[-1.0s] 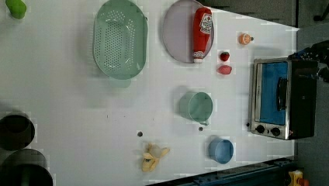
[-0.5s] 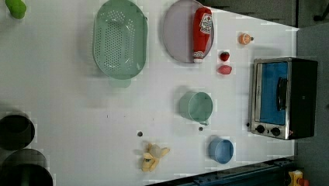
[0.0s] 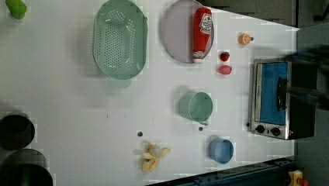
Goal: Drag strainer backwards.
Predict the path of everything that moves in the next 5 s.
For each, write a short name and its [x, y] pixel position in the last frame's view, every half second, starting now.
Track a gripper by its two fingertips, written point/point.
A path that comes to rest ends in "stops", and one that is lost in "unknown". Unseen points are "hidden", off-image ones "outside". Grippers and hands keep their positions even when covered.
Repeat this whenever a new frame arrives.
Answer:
green oval strainer: [120, 40] [120, 40] [120, 40] [119, 42] [116, 47] [112, 52] [115, 62] [121, 79] [125, 99] [125, 120] [124, 134]
black two-finger gripper: [280, 58]/[285, 89] [162, 75]/[177, 102] [145, 58]/[153, 87] [133, 39]/[138, 68] [125, 47]/[129, 74] [116, 55]/[120, 80] [117, 69]/[122, 95] [117, 86]/[122, 113] [113, 104]/[118, 132] [111, 125]/[116, 151] [106, 139]/[112, 165]

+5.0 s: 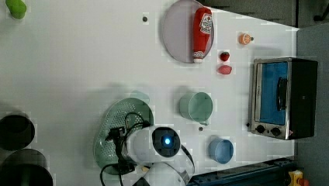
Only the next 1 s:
black two-finger gripper: [105, 140]/[112, 166] [119, 130]/[126, 158] [155, 86]/[159, 118]

